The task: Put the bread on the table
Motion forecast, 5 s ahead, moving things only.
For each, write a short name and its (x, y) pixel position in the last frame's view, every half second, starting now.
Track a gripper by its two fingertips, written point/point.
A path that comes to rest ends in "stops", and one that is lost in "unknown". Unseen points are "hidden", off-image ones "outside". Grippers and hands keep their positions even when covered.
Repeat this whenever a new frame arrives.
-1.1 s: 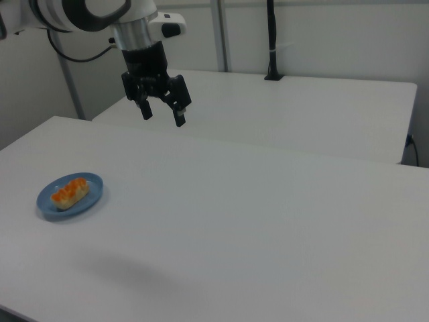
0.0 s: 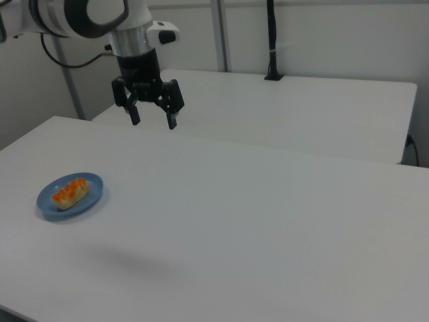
bread roll with orange top: (70, 193) (70, 193) (70, 193) (70, 193) (72, 193) (74, 193) (83, 181) (104, 173) (165, 206) (225, 240) (257, 258)
gripper: (172, 127)/(138, 124) (141, 137)/(108, 135) (95, 152)/(70, 147) (76, 177)/(54, 171) (76, 186)/(56, 181) (79, 196)/(66, 194) (75, 188)/(71, 187) (104, 168)/(102, 167) (181, 193)/(178, 193) (241, 244)/(237, 244) (269, 269)/(265, 268)

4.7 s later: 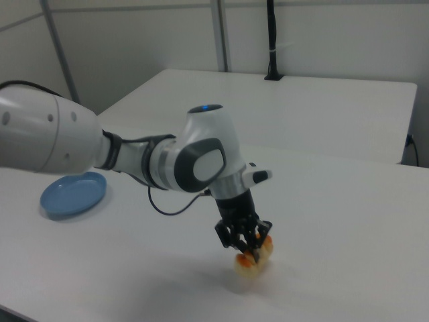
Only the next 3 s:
bread roll with orange top: (254, 256) (259, 260) (264, 265) (269, 269) stops
gripper: (257, 259)/(253, 259) (275, 273)/(265, 272) (301, 265)/(265, 261) (253, 191)/(221, 182) (186, 136)/(163, 125) (177, 125)/(153, 115) (181, 121)/(153, 114)

